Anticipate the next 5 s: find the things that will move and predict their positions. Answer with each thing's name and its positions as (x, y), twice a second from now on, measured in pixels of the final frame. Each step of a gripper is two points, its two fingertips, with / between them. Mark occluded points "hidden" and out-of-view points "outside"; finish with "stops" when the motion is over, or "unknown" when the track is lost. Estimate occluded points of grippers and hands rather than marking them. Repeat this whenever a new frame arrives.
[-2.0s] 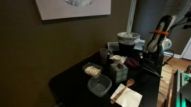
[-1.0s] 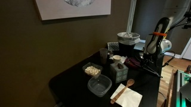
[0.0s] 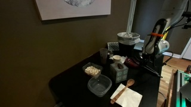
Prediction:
metal tongs with black tips: (144, 67) (143, 65) (143, 63) (142, 61) (141, 60) (141, 62) (142, 64) (143, 64) (145, 63) (145, 63) (141, 62)
gripper: (145, 66)/(142, 68) (143, 66)/(141, 67) (141, 65)/(140, 66) (141, 62)/(140, 63) (141, 63)/(139, 64) (141, 63)/(140, 64) (142, 63)/(141, 65) (143, 64)/(142, 65) (144, 63)/(143, 64) (144, 63)/(143, 64) (140, 62)/(139, 63)

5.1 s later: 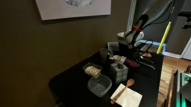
metal tongs with black tips: (140, 62) (145, 61) (146, 62) (147, 62) (146, 62) (144, 63) stops
gripper: (139, 62)/(138, 63) (143, 61)/(143, 62) (145, 62)/(145, 63) (145, 63)/(145, 64) (144, 62)/(144, 64) (144, 63)/(143, 64) stops

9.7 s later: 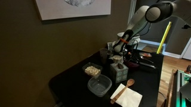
metal tongs with black tips: (141, 63) (141, 62) (141, 61) (140, 59) (140, 56) (140, 50) (140, 46) (139, 44) (139, 43) (139, 40) (140, 35)
gripper: (140, 62)/(140, 63) (141, 62)/(141, 64) (141, 60)/(140, 62) (140, 58)/(138, 59) (140, 54)/(139, 55) (141, 48)/(138, 49) (142, 42)/(139, 43) (142, 41)/(139, 42) (142, 41)/(139, 41) (141, 39)/(138, 39) (143, 34)/(140, 35)

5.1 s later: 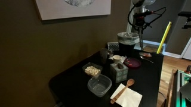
metal tongs with black tips: (141, 35) (137, 32) (138, 32) (136, 34) (134, 36) (136, 37) stops
gripper: (143, 34)/(140, 34) (139, 32)/(137, 33) (140, 33)/(137, 33) (139, 34)/(136, 34) (135, 35)/(133, 36) (138, 35)/(136, 36) (138, 37)/(136, 38) stops

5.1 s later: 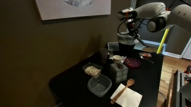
metal tongs with black tips: (136, 37) (135, 34) (134, 29) (133, 24) (130, 25) (128, 30) (129, 37) (132, 39) (135, 41) (138, 45) (141, 51)
gripper: (138, 37)/(137, 38) (137, 35)/(135, 36) (136, 28)/(133, 29) (135, 23)/(133, 24) (131, 25)/(129, 25) (130, 31)/(127, 32) (131, 37)/(128, 38) (132, 38)/(130, 39) (138, 41)/(135, 41) (139, 42)/(136, 43) (143, 50)/(140, 51)

